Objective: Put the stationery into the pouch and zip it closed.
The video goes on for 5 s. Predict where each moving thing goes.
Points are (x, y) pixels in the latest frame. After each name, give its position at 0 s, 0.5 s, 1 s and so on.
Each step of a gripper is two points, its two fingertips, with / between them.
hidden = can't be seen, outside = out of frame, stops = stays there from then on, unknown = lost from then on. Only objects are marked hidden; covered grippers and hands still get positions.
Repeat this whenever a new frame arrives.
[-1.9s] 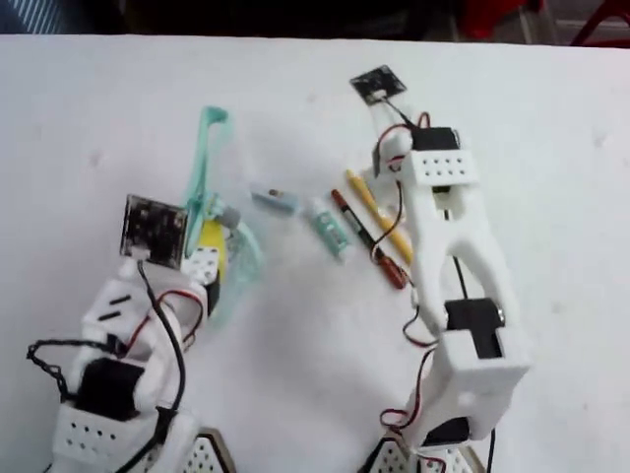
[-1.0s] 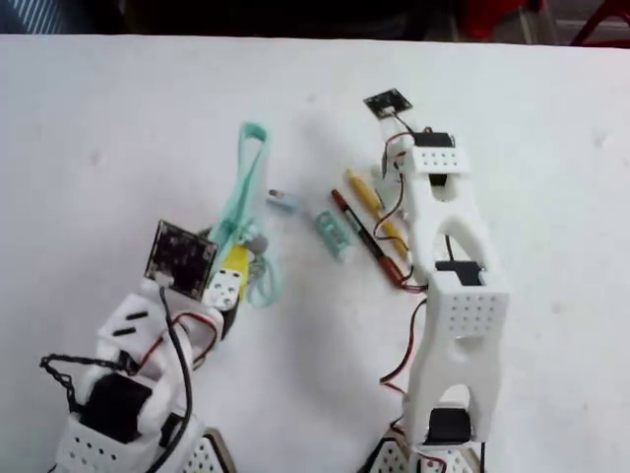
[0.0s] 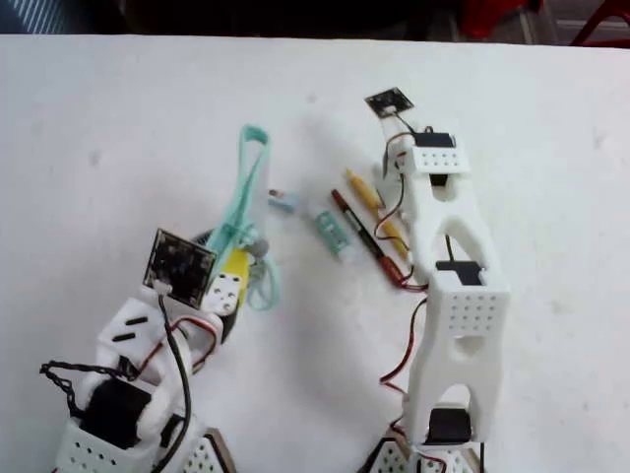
lavender and white pen: (404, 210) (404, 210) (404, 210) (405, 209) (409, 201) (414, 184) (419, 166) (407, 154) (370, 150) (310, 143) (262, 118)
right gripper: (396, 206)/(407, 201) (396, 206)/(407, 201) (396, 206)/(407, 201) (397, 206)/(408, 201) (402, 197)/(413, 192) (406, 177)/(418, 172) (411, 157)/(424, 153) (395, 142)/(411, 137) (350, 134)/(369, 128) (282, 119)/(306, 107) (233, 88)/(258, 76)

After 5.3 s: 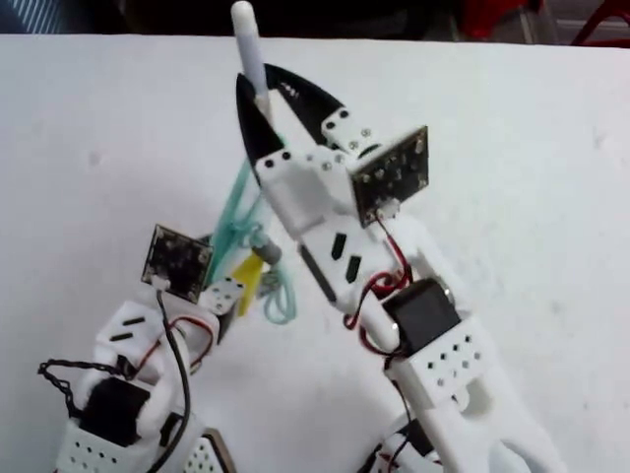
clear pouch with mint zipper: (250, 215) (250, 215) (251, 215) (253, 216) (255, 217) (255, 217) (255, 217) (249, 216) (240, 215) stops
left gripper: (223, 232)/(232, 237) (224, 232)/(233, 237) (224, 232)/(233, 237) (227, 234)/(236, 240) (229, 236)/(237, 241) (229, 236)/(237, 241) (229, 236)/(237, 241) (222, 234)/(230, 239) (209, 231)/(218, 236) (204, 230)/(214, 235) (204, 230)/(214, 235)
right gripper: (240, 74)/(266, 65) (262, 81)/(295, 66) (284, 88)/(324, 67) (354, 114)/(396, 101) (384, 168)/(422, 160) (380, 197)/(415, 189) (384, 203)/(420, 197) (384, 205)/(418, 199) (380, 205)/(413, 198) (372, 209)/(402, 201) (368, 213)/(394, 204)

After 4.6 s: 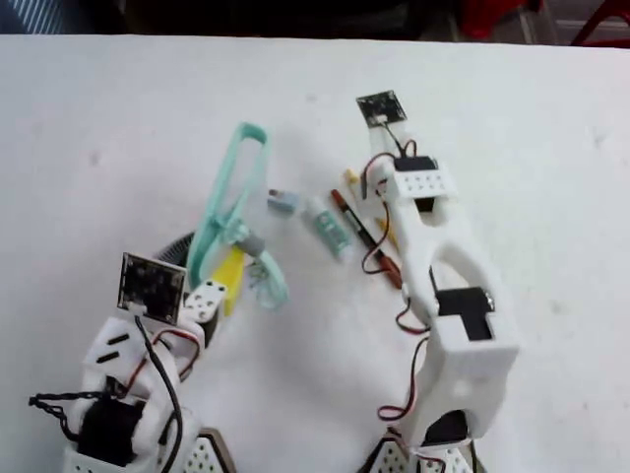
clear pouch with mint zipper: (236, 215) (236, 215) (234, 215) (232, 215) (228, 210) (231, 210) (238, 218) (238, 218) (240, 221) (246, 236) (246, 236)
left gripper: (204, 230)/(214, 235) (204, 230)/(214, 235) (201, 233)/(210, 238) (197, 237)/(207, 242) (189, 234)/(199, 238) (187, 234)/(198, 238) (195, 239)/(205, 243) (194, 237)/(204, 241) (198, 236)/(208, 241) (216, 236)/(224, 243) (216, 236)/(224, 243)
right gripper: (370, 210)/(399, 202) (368, 213)/(393, 204) (369, 211)/(388, 203) (371, 207)/(384, 201) stops

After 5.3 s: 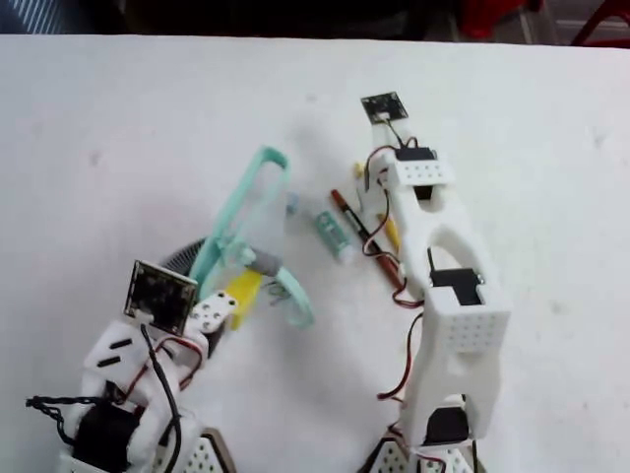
yellow pen: (383, 216) (386, 186) (375, 143) (380, 108) (328, 144) (344, 150) (307, 137) (271, 123) (245, 126) hidden hidden
right gripper: (372, 205)/(383, 200) (374, 175)/(385, 170) (363, 133)/(376, 127) (366, 100)/(381, 93) (309, 138)/(331, 128) (328, 147)/(349, 137) (290, 129)/(312, 120) (253, 111)/(274, 103) (225, 113)/(247, 104) (240, 126)/(280, 102) (354, 107)/(399, 96)

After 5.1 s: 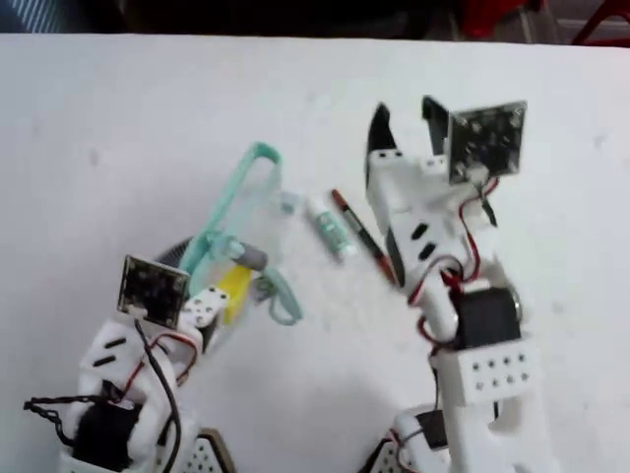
red and black pen: (368, 239) (368, 239) (368, 239) (368, 239) (367, 239) (374, 236) (376, 233) (379, 221) (382, 213) (394, 178) (405, 164)
right gripper: (382, 102)/(426, 96) (358, 193)/(393, 182) (358, 219)/(387, 207) (348, 227)/(376, 214) (350, 233)/(377, 221) (361, 227)/(376, 220) (366, 223)/(376, 219) (370, 208)/(380, 204) (373, 197)/(384, 194) (382, 153)/(397, 151) (390, 137)/(410, 135)

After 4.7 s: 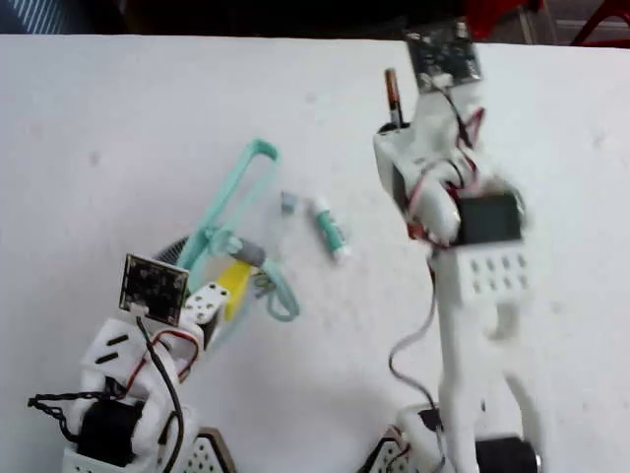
clear pouch with mint zipper: (239, 233) (239, 233) (239, 233) (239, 233) (244, 235) (244, 236) (230, 230) (213, 224) (189, 220) (142, 225) (106, 228)
red and black pen: (403, 155) (406, 170) (409, 185) (412, 200) (268, 122) (222, 113) hidden hidden hidden hidden hidden
left gripper: (200, 233)/(209, 238) (200, 233)/(209, 238) (200, 233)/(209, 238) (201, 233)/(210, 238) (208, 238)/(217, 244) (209, 238)/(218, 244) (196, 238)/(205, 243) (179, 237)/(189, 241) (156, 237)/(166, 239) (103, 238)/(114, 238) (64, 238)/(75, 236)
right gripper: (388, 124)/(406, 122) (391, 146)/(412, 143) (395, 168)/(419, 164) (399, 190)/(426, 184) (248, 105)/(267, 95) (200, 93)/(218, 83) (225, 88)/(249, 76) (261, 82)/(293, 66) (288, 90)/(323, 70) (274, 155)/(302, 136) (265, 206)/(284, 189)

